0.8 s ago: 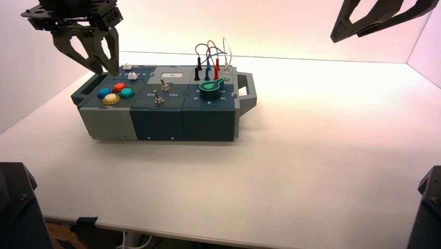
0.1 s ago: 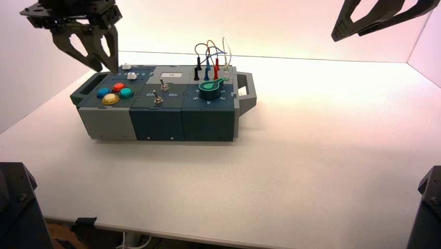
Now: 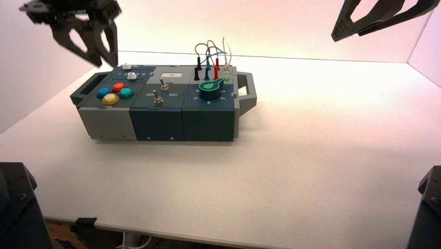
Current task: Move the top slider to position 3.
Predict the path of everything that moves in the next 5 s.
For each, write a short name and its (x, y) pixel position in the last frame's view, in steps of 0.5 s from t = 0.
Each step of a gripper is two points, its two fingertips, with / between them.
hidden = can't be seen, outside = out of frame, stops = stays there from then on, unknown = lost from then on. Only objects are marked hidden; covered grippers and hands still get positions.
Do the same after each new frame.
white slider knob: (127, 67) (127, 67) (127, 67) (127, 67) (127, 67) (127, 67) (127, 67) (136, 67) stops
robot's left gripper: (84, 70)/(125, 75) (106, 59)/(127, 60) (122, 52)/(122, 52) (111, 56)/(111, 56) (113, 68)/(113, 68) (119, 71)/(119, 71) (122, 70)/(122, 70) (132, 70)/(132, 70) (133, 65)/(133, 65) (141, 51)/(141, 51) (150, 62)/(150, 62)

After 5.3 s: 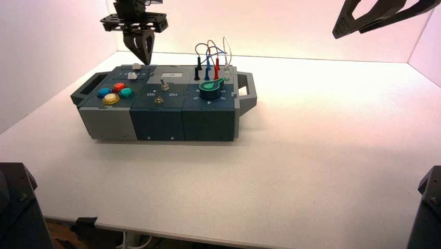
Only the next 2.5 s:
robot's left gripper: (149, 65)/(149, 65) (143, 66)/(143, 66) (142, 67)/(142, 67) (141, 66)/(141, 66) (144, 10)/(150, 10) outside

